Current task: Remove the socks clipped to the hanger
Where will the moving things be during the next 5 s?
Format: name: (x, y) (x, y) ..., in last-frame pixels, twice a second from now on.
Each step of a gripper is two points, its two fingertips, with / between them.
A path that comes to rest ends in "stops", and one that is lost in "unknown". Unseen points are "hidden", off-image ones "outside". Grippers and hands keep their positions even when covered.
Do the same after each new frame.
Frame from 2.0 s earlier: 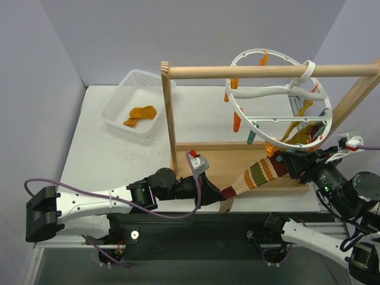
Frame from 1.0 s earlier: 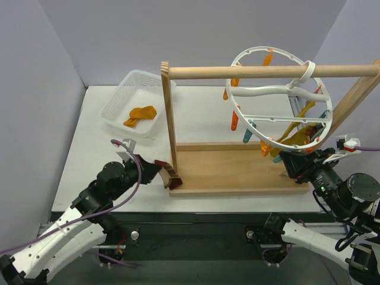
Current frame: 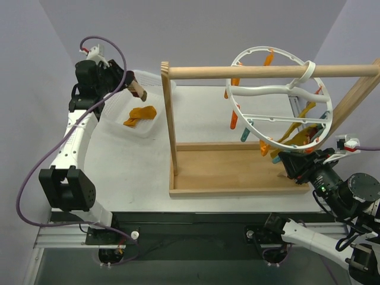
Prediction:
striped sock: (135, 86) (148, 108) stops
striped sock: (295, 155) (295, 156) (296, 156) (295, 156) (295, 156) (294, 157) (293, 158) (282, 174) (274, 182) (264, 189) (261, 194)
yellow bear sock: (294, 141) (295, 141) (295, 142) (296, 142) (297, 141) (298, 142) (298, 143) (298, 147) (303, 162) (297, 168) (292, 169)
yellow bear sock: (297, 123) (297, 123) (299, 124) (299, 124) (300, 125) (301, 126) (302, 126) (302, 127) (307, 136) (308, 146) (309, 151)
robot's left gripper: (127, 78)/(134, 75) (136, 106)/(149, 102) (135, 145)/(145, 143) (191, 189)/(198, 196) (254, 182)/(267, 199) (278, 173)/(292, 193) (289, 174)/(290, 174) (275, 181)/(275, 181) (261, 193)/(261, 194) (246, 202)/(246, 202) (247, 215)/(247, 215)
robot's right gripper: (281, 152)/(284, 152) (279, 152)/(281, 152) (280, 154)/(282, 153) (281, 154)/(283, 154) (273, 153)/(275, 152) (273, 152)/(275, 152) (271, 153)/(273, 153) (262, 163)/(276, 162) (275, 179)/(290, 178) (290, 173)/(302, 174) (281, 163)/(292, 162)

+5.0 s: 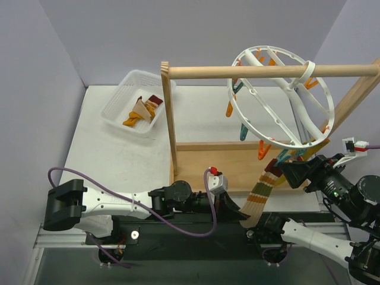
striped sock: (261, 194) (262, 205) (263, 204) (264, 204) (249, 232) (220, 209) (182, 179) (160, 157) (145, 126) (131, 96) (135, 92)
yellow bear sock: (292, 169) (292, 173) (291, 173) (290, 173) (286, 175) (287, 176) stops
yellow bear sock: (309, 151) (310, 157) (310, 159) (310, 160) (310, 160) (313, 159) (314, 158) (314, 159) stops
round white clip hanger: (281, 97) (284, 101) (286, 102) (287, 104) (288, 104) (289, 103) (289, 101) stops
robot's left gripper: (247, 217)/(247, 217) (250, 234)/(250, 234) (250, 237)/(250, 237) (250, 233)/(250, 233) (250, 234)/(249, 234) (237, 210)/(237, 210) (179, 179)/(179, 179) (140, 147)/(140, 147) (136, 100)/(136, 100) (123, 78)/(137, 71) (143, 129)/(154, 126)
robot's right gripper: (280, 163)/(292, 162) (271, 160)/(282, 157) (263, 156)/(272, 152) (270, 155)/(274, 153) (273, 154)/(276, 153) (275, 154)/(278, 153) (276, 155)/(280, 154) (273, 158)/(278, 157) (276, 160)/(281, 159) (271, 159)/(276, 159) (268, 159)/(274, 159)

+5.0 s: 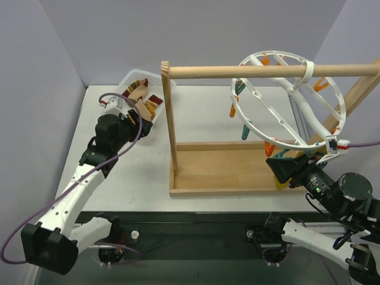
yellow bear sock: (289, 174) (290, 174) (289, 174) (290, 174) (289, 173) (280, 176) (275, 177) (272, 175) (267, 177) (265, 180) (265, 181)
yellow bear sock: (313, 162) hidden hidden hidden hidden hidden (304, 155) (310, 158) (313, 161) (309, 164) (303, 166)
robot's left gripper: (141, 126)/(152, 122) (184, 170)/(193, 174) (242, 184)/(255, 200) (269, 174)/(285, 193) (279, 172)/(290, 182) (268, 184)/(268, 184) (263, 193)/(263, 193) (254, 193)/(254, 193) (247, 194)/(247, 194) (247, 198)/(247, 198) (247, 201)/(247, 201)
robot's right gripper: (268, 159)/(274, 159) (266, 158)/(272, 158) (262, 157)/(269, 157) (263, 156)/(270, 156) (261, 156)/(268, 156) (255, 159)/(269, 158) (257, 174)/(273, 170) (271, 181)/(284, 177) (286, 176)/(299, 174) (285, 159)/(298, 158) (284, 153)/(292, 153)

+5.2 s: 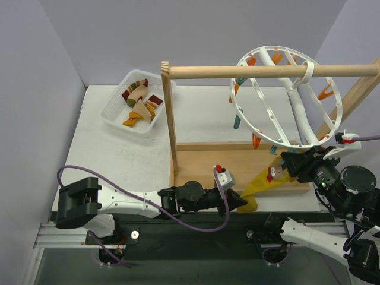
yellow bear sock: (265, 181) (262, 182) (262, 182) (257, 187) (227, 208) (185, 193) (149, 147) (138, 104) (140, 99) (142, 103) (142, 103)
yellow bear sock: (302, 164) (299, 167) (298, 168) (298, 168) (295, 167) (294, 165) (294, 166) (295, 166) (295, 166) (294, 167) (298, 169)
robot's left gripper: (247, 202)/(247, 202) (245, 203)/(245, 203) (245, 203)/(245, 203) (245, 204)/(245, 204) (234, 208)/(234, 208) (183, 180)/(183, 180) (137, 138)/(137, 138) (136, 82)/(137, 80) (143, 111)/(157, 102) (137, 133)/(153, 129) (173, 155)/(180, 162)

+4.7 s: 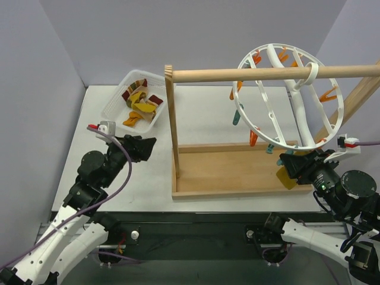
yellow bear sock: (294, 169) (301, 169) (305, 169) (306, 169) (309, 173) (305, 178) (291, 177) (271, 177) (255, 173) (243, 180) (236, 188)
robot's left gripper: (141, 136)/(156, 137) (198, 179)/(202, 192) (250, 179)/(263, 201) (277, 165)/(290, 185) (296, 171)/(301, 193) (301, 189)/(301, 189) (274, 182)/(274, 182) (256, 188)/(256, 188) (238, 180)/(238, 180) (224, 193)/(224, 193) (219, 203)/(219, 203)
robot's right gripper: (283, 155)/(286, 155) (280, 156)/(286, 156) (277, 156)/(284, 156) (277, 157)/(285, 156) (278, 157)/(285, 157) (278, 158)/(285, 158) (276, 166)/(293, 165) (275, 178)/(289, 172) (291, 178)/(301, 172) (283, 167)/(295, 161) (261, 155)/(275, 150)

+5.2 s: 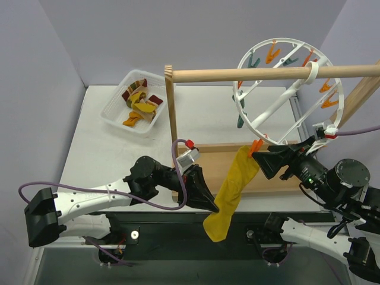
yellow bear sock: (232, 192) (233, 194) (234, 195) (235, 194) (237, 193) (239, 193) (240, 193) (241, 193) (242, 192) (230, 212) (218, 232)
robot's left gripper: (220, 209)/(220, 209) (220, 214)/(220, 214) (222, 217)/(222, 217) (223, 220)/(223, 220) (225, 220)/(225, 220) (228, 221)/(228, 221) (228, 221)/(228, 221) (229, 221)/(229, 221) (231, 221)/(231, 221) (231, 221)/(231, 221) (228, 214)/(228, 214)
robot's right gripper: (255, 153)/(268, 147) (250, 154)/(262, 149) (251, 148)/(260, 146) (251, 145)/(259, 144) (249, 143)/(255, 142) (251, 141)/(256, 141) (257, 142)/(257, 142) (251, 146)/(261, 146) (250, 144)/(259, 144) (257, 142)/(259, 142) (258, 146)/(269, 146)

